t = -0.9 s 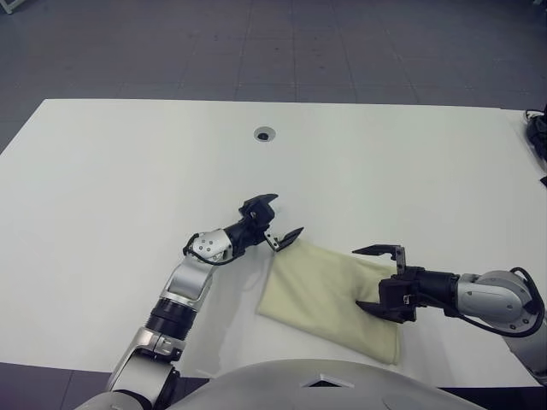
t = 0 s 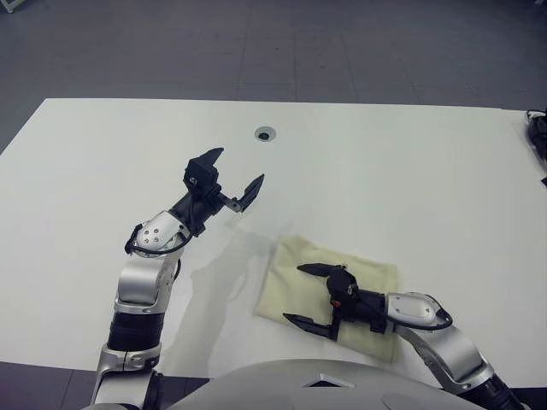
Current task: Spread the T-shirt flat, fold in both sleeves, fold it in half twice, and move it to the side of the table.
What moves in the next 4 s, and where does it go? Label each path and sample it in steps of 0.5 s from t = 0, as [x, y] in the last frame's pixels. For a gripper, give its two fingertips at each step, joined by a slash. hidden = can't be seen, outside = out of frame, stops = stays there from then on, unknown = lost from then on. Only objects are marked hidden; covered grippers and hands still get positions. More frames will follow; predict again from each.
folded pale yellow T-shirt: [332, 298] [345, 277] [383, 247] [441, 214] [425, 227] [419, 232] stops
left gripper: [224, 149]/[264, 174] [221, 155]/[261, 180] [219, 159]/[258, 184] [217, 157]/[256, 182] [210, 149]/[252, 175] [199, 130]/[246, 155] [198, 129]/[257, 148] [200, 137]/[263, 150] [189, 124]/[253, 146]
right gripper: [283, 313]/[297, 267] [297, 283]/[316, 243] [341, 235]/[371, 212] [407, 179]/[455, 181] [385, 188]/[432, 189] [373, 156]/[429, 154] [377, 144]/[444, 134] [378, 147]/[445, 132] [386, 147]/[454, 142]

